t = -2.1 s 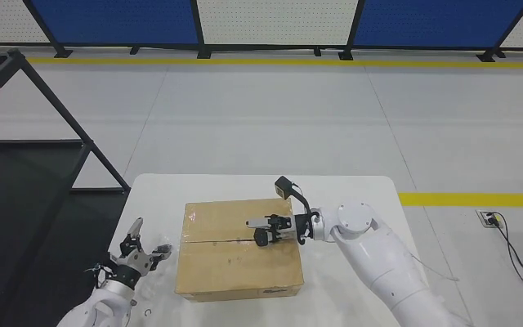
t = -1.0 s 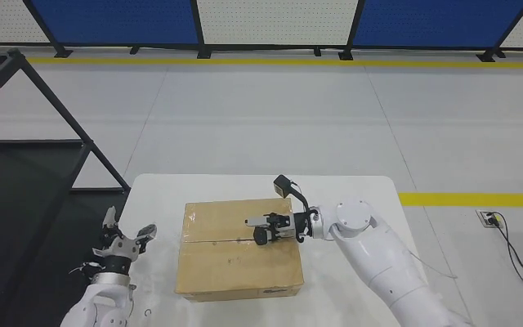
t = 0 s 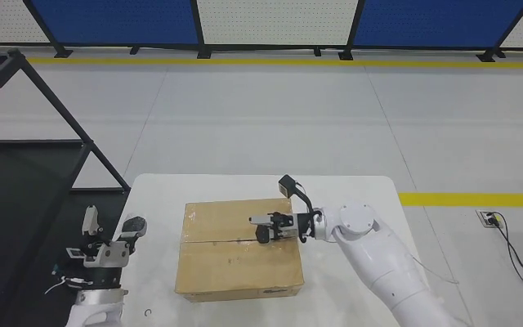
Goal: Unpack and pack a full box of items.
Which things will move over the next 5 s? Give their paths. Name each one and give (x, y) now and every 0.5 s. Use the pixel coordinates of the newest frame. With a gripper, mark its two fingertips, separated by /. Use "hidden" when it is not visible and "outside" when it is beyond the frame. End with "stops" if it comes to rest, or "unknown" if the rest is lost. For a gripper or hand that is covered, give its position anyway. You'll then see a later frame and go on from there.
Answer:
clear packing tape strip: (170, 240) (172, 236) (174, 231) (184, 226) (200, 225) (211, 227) (218, 229) (225, 232) (233, 234) stops
robot's left gripper: (139, 220)/(88, 208) (155, 218)/(110, 208) (177, 219)/(146, 206) (196, 220)/(179, 206) (210, 222)/(202, 211) (221, 222)/(219, 210) (230, 220)/(233, 208) (233, 220)/(237, 208) (240, 217)/(248, 206) (259, 225)/(280, 224) (279, 230)/(314, 241)
robot's right gripper: (251, 218)/(259, 234) (252, 220)/(260, 235) (253, 221)/(260, 236) (253, 220)/(260, 236) (253, 220)/(260, 235) (258, 217)/(264, 233) (268, 220)/(273, 235) (277, 220)/(281, 234) (283, 223)/(286, 239) stops

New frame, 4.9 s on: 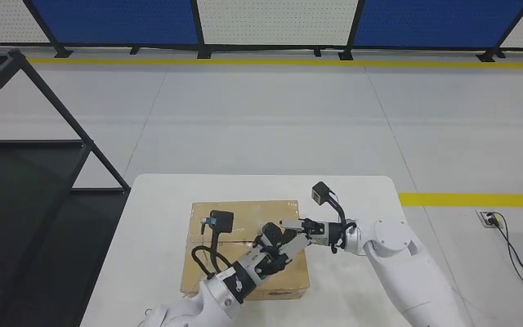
robot's left gripper: (276, 229)/(308, 238) (289, 231)/(328, 246) (261, 231)/(284, 250) (133, 232)/(94, 224) (122, 244)/(78, 226) (160, 245)/(141, 211) (171, 242)/(153, 210) (181, 236)/(163, 202) (193, 234)/(180, 199) (192, 236)/(178, 201) (191, 236)/(176, 202)
robot's right gripper: (282, 222)/(286, 238) (282, 223)/(286, 239) (280, 224)/(285, 238) (278, 225)/(284, 237) (272, 227)/(281, 237) (275, 229)/(283, 238) (275, 233)/(283, 239) (273, 232)/(282, 239) (270, 237)/(280, 238) (261, 237)/(279, 226) (253, 252)/(287, 214)

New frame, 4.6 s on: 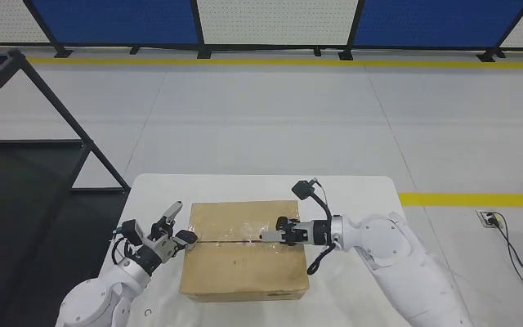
robot's right gripper: (261, 237)/(279, 226) (263, 238)/(302, 206) (256, 245)/(291, 202) (264, 246)/(285, 200) (260, 246)/(268, 204) (263, 244)/(267, 205) (257, 244)/(264, 206) (261, 242)/(266, 209) (263, 243)/(268, 211) (264, 236)/(267, 213) (261, 241)/(280, 210)

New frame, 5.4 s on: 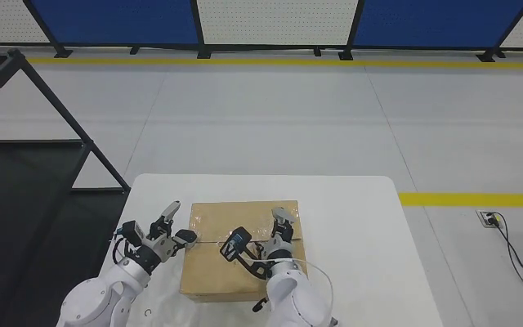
clear packing tape strip: (237, 235) (237, 235) (237, 235) (237, 235) (237, 235) (237, 233) (234, 232) (232, 231) (226, 228) (223, 227) (218, 226)
robot's right gripper: (255, 244)/(284, 206) (250, 239)/(289, 204) (258, 230)/(275, 213) (258, 232)/(274, 216) (262, 233)/(276, 219) (269, 224)/(270, 224) (258, 218)/(259, 218) (252, 219)/(253, 218) (241, 215)/(242, 215) (234, 215)/(235, 214) (226, 214)/(226, 214)

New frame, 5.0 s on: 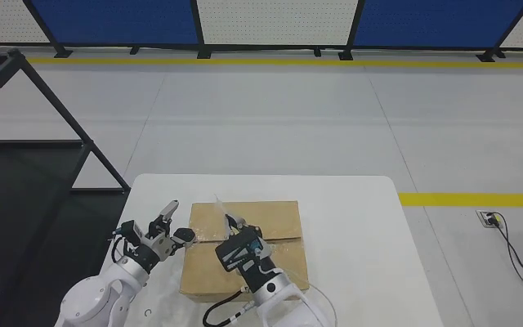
clear packing tape strip: (218, 226) (221, 225) (227, 224) (235, 222) (242, 222) (249, 224) (254, 226) (256, 229) (257, 234) stops
robot's left gripper: (190, 235)/(174, 200) (194, 237)/(179, 202) (196, 239)/(182, 204) (196, 239)/(182, 204) (195, 239)/(182, 204) (196, 238)/(183, 202) (197, 238)/(185, 202) (197, 238)/(185, 203) (198, 239)/(186, 204) stops
robot's right gripper: (226, 214)/(226, 214) (221, 213)/(221, 213) (241, 209)/(242, 209) (253, 203)/(253, 203) (266, 205)/(267, 205) (280, 208)/(281, 207) (289, 213)/(290, 213) (294, 216)/(294, 216) (286, 221)/(310, 218) (293, 223)/(320, 222) (292, 231)/(335, 230)

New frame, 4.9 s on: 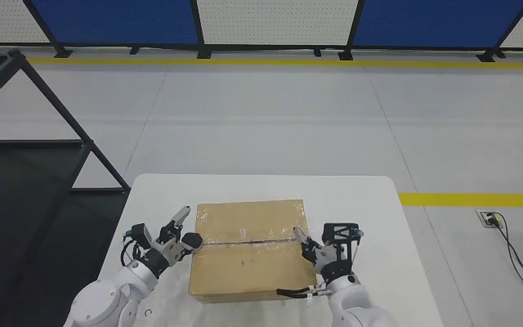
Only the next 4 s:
robot's right gripper: (292, 229)/(330, 228) (296, 227)/(338, 230) (308, 226)/(318, 228) (309, 229)/(309, 229) (310, 226)/(311, 226) (313, 222)/(313, 222) (321, 221)/(322, 221) (324, 225)/(324, 225) (328, 230)/(328, 230)

